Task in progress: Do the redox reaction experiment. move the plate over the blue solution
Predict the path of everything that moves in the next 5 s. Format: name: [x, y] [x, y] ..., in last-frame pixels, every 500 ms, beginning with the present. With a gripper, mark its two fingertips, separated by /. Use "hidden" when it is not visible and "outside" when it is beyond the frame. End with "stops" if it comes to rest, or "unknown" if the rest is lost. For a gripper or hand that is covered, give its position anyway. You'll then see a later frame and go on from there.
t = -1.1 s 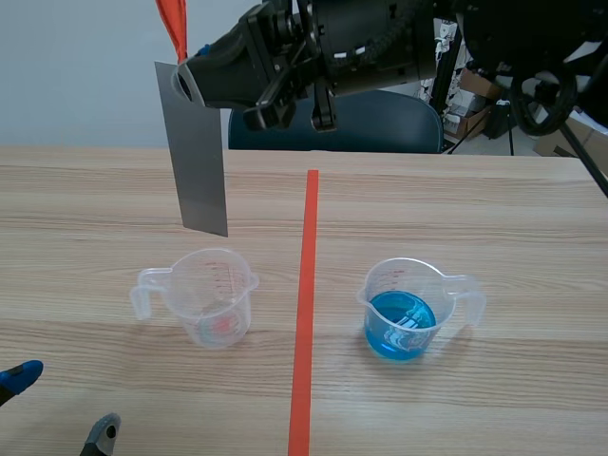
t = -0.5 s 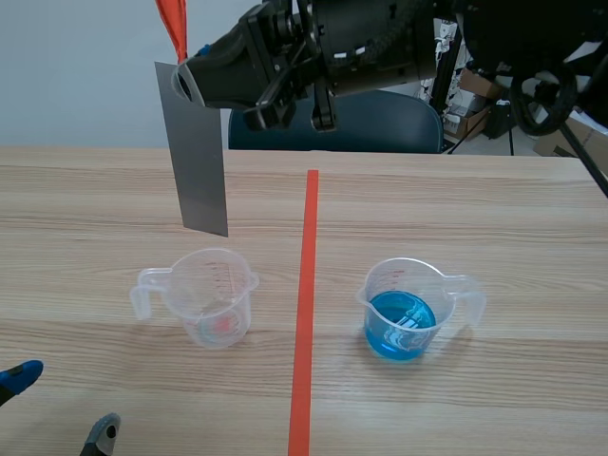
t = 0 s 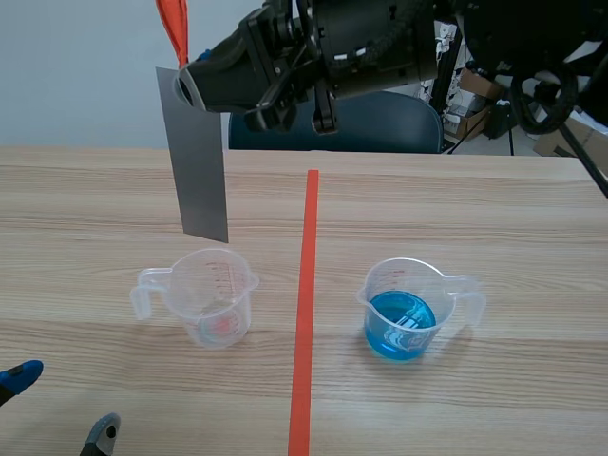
metal plate with orange tab: [195, 141] [263, 143] [332, 146] [408, 126] [461, 112] [478, 126] [485, 146] [484, 150] [461, 154] [461, 161] [462, 168]
robot's left gripper: [40, 373]/[106, 420] [34, 374]/[101, 419] outside/[5, 444] outside outside outside outside outside/[13, 121] [16, 59]/[47, 142] [84, 85]/[122, 159] [186, 126]/[193, 143]
robot's right gripper: [194, 82]/[195, 81] [248, 92]/[249, 91] [339, 87]/[339, 86] [443, 59]/[443, 59] [504, 37]/[504, 36] [482, 112]/[482, 111] [515, 86]/[515, 85] [506, 96]/[506, 94] [487, 102]/[487, 100] [485, 122]/[485, 121] [485, 119]/[485, 118]

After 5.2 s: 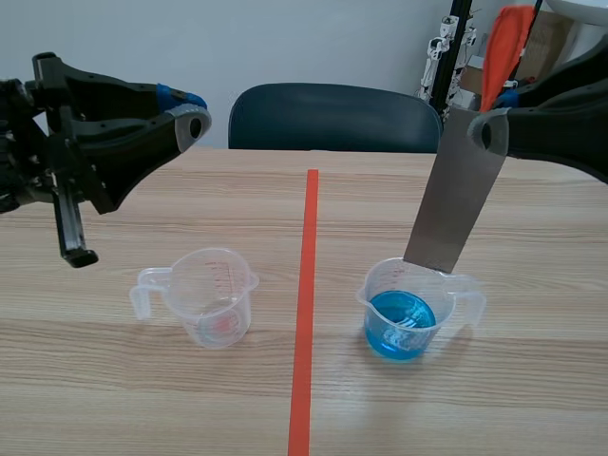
robot's left gripper: [205, 115]/[205, 115] [311, 172]/[311, 172] [332, 164]/[332, 164] [355, 187]/[355, 187] [362, 205]/[362, 205] [359, 216]/[359, 216] [354, 225]/[354, 225] stops

